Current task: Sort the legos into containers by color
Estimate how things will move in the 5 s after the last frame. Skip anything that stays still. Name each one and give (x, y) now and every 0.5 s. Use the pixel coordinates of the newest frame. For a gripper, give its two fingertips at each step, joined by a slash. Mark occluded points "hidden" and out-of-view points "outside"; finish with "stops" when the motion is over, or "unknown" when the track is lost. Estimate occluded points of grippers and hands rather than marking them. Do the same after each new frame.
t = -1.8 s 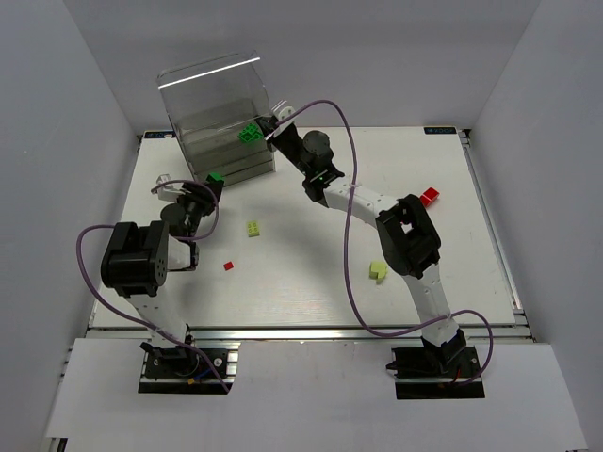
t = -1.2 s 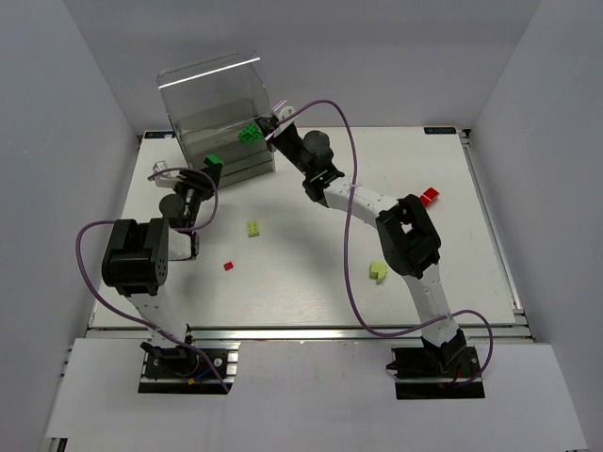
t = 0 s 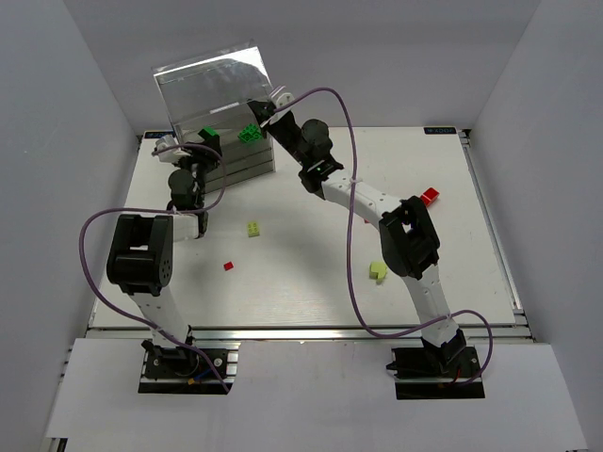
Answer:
small dark green brick: (207, 133) (213, 127) hidden hidden (221, 141) stops
clear hinged lid: (212, 82) (212, 82) (212, 82) (212, 85) (214, 91) (215, 96) (215, 100) stops
robot's left gripper: (209, 139)/(217, 135) (215, 135)/(222, 130) (212, 138)/(223, 129) (224, 134)/(225, 134) (236, 182)/(238, 181) (239, 205)/(244, 201) (236, 201)/(241, 196) (235, 196)/(237, 194) (237, 194)/(240, 187) (237, 191)/(240, 183) (237, 177)/(240, 169)
robot's right gripper: (249, 100)/(249, 100) (249, 100)/(249, 100) (249, 100)/(249, 100) (249, 102)/(249, 102) (251, 113)/(251, 113) (254, 125)/(254, 125) (260, 149)/(263, 146) (283, 167)/(290, 157) (330, 237)/(331, 221) (343, 233)/(345, 225) (347, 235)/(351, 229)

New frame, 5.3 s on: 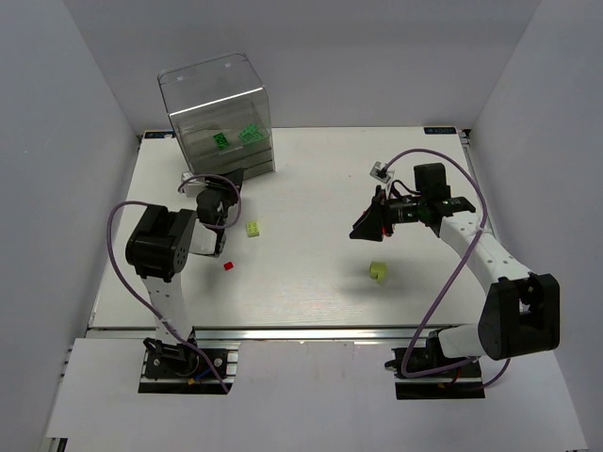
smoky transparent drawer: (226, 150) (226, 150) (226, 150) (226, 150) (226, 150) (226, 150) (226, 150) (227, 155) (230, 166) (231, 171) (231, 171)
robot's left gripper: (239, 176)/(242, 168) (240, 169)/(242, 162) (238, 165)/(240, 160) (238, 162)/(239, 159) (238, 162)/(239, 160) (239, 161)/(239, 159) (238, 161)/(238, 160) (239, 168)/(239, 168) (245, 185)/(245, 184) (249, 192)/(249, 182) (237, 213)/(241, 207)

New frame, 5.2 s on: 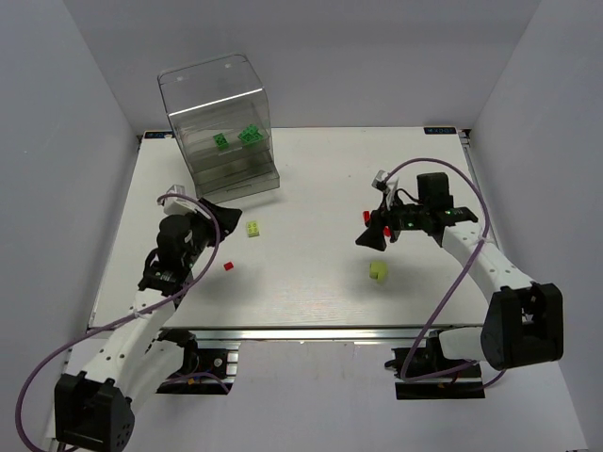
lime six-stud brick: (253, 229) (253, 229) hidden hidden hidden hidden hidden hidden (258, 173) stops
robot's left gripper: (228, 219)/(240, 211) (233, 232)/(249, 227) (242, 238)/(262, 234) (243, 233)/(261, 229) (252, 228)/(262, 226) (263, 167)/(273, 166) (261, 166)/(271, 165) (255, 161)/(269, 160) (244, 214)/(264, 217) (243, 225)/(262, 230) (242, 224)/(262, 230)
robot's right gripper: (356, 240)/(365, 224) (373, 213)/(394, 202) (375, 209)/(397, 198) (374, 210)/(395, 198) (374, 212)/(394, 202) (379, 210)/(379, 210) (374, 214)/(380, 210) (364, 239)/(373, 221) (377, 271)/(391, 248) (377, 275)/(398, 261) (373, 281)/(395, 270)

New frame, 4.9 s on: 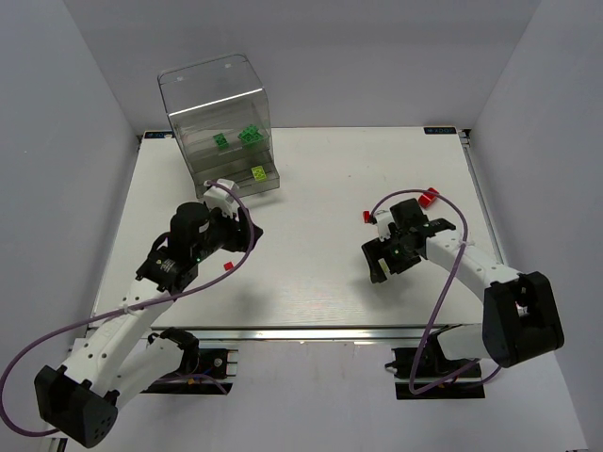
small lime brick: (381, 277) (381, 276) (382, 274) (378, 269) (368, 260) (350, 259) (340, 256) (341, 256) (339, 254) (331, 252) (286, 205)
tall lime brick: (378, 269) (379, 269) (380, 269) (379, 265) (372, 258) (356, 255) (347, 252) (348, 251) (348, 249) (345, 243) (343, 239)
robot's left gripper: (242, 224)/(262, 230) (242, 223)/(261, 229) (241, 223)/(261, 229) (241, 223)/(261, 229) (261, 230)/(277, 238) (296, 242)/(307, 242) (322, 253)/(332, 250) (336, 255)/(343, 253) (339, 253)/(344, 252) (325, 250)/(331, 249) (276, 205)/(286, 203)
robot's right gripper: (373, 280)/(395, 269) (373, 277)/(392, 269) (377, 277)/(391, 271) (380, 274)/(389, 270) (372, 265)/(380, 258) (358, 267)/(361, 257) (348, 262)/(350, 250) (346, 261)/(348, 250) (348, 258)/(351, 247) (352, 244)/(352, 243) (350, 239)/(351, 237)

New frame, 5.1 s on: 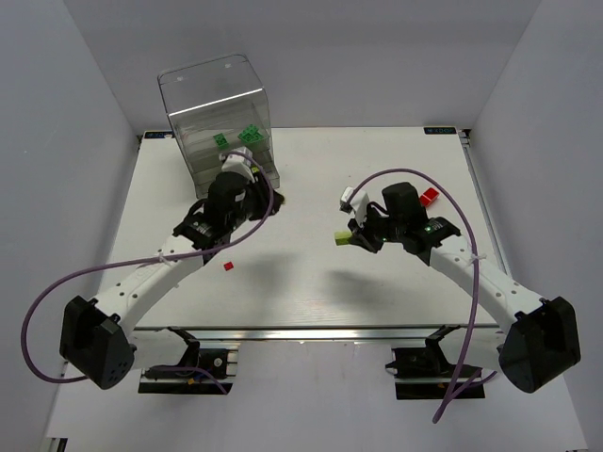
smoky transparent drawer: (231, 171) (231, 171) (231, 171) (231, 171) (231, 171) (231, 171) (231, 171) (231, 171) (231, 171) (230, 163) (227, 154)
lime six-stud brick: (258, 173) hidden (258, 173) (258, 173) hidden hidden hidden (258, 173) (258, 173) (258, 166) (254, 160)
small lime brick: (281, 200) hidden hidden (246, 180) (246, 180) hidden (246, 180) (246, 180) (246, 180) (247, 172) (242, 163)
tall lime brick: (343, 238) (344, 241) (338, 235) (307, 213) (252, 180) (222, 174) (228, 182) (229, 185) (229, 185) (231, 178) (228, 169)
robot's left gripper: (271, 199)/(281, 197) (246, 170)/(257, 167) (232, 162)/(248, 158) (229, 162)/(238, 160) (186, 201)/(203, 196) (184, 224)/(201, 218) (200, 239)/(209, 234) (233, 230)/(233, 230) (235, 218)/(235, 218) (238, 195)/(241, 189) (238, 186)/(242, 175)
robot's right gripper: (350, 240)/(351, 238) (350, 242)/(351, 240) (349, 243)/(350, 241) (315, 211)/(315, 209) (256, 182)/(257, 180) (230, 175)/(232, 173) (232, 174)/(238, 165) (313, 180)/(315, 178) (357, 226)/(357, 226) (361, 230)/(361, 230) (361, 230)/(361, 230)

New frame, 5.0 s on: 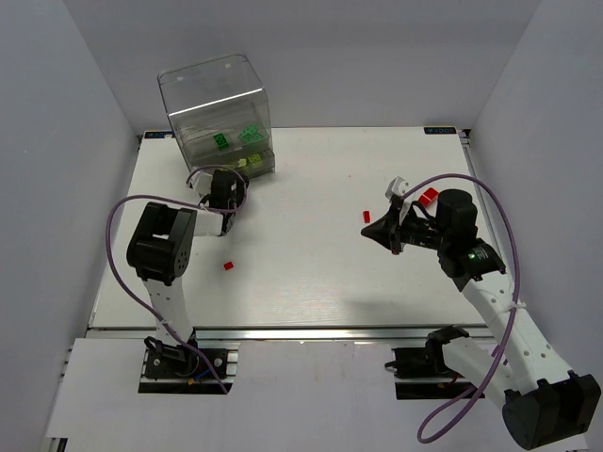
smoky transparent drawer: (228, 157) (228, 157) (228, 157) (228, 157) (228, 157) (228, 157) (228, 157) (228, 158) (229, 165) (231, 178) (232, 180)
robot's left gripper: (238, 188)/(243, 177) (233, 180)/(238, 168) (239, 177)/(240, 175) (239, 183)/(241, 176) (237, 184)/(239, 177) (237, 178)/(238, 172) (239, 177)/(240, 170) (240, 171)/(240, 171) (242, 179)/(242, 179) (244, 195)/(244, 194) (252, 211)/(253, 201)
robot's right gripper: (361, 230)/(361, 230) (361, 230)/(361, 230) (360, 231)/(360, 231) (360, 231)/(360, 231) (360, 231)/(360, 231) (360, 232)/(360, 232) (360, 233)/(360, 233) (359, 233)/(359, 233) (359, 233)/(359, 233) (359, 234)/(359, 234) (354, 245)/(361, 227)

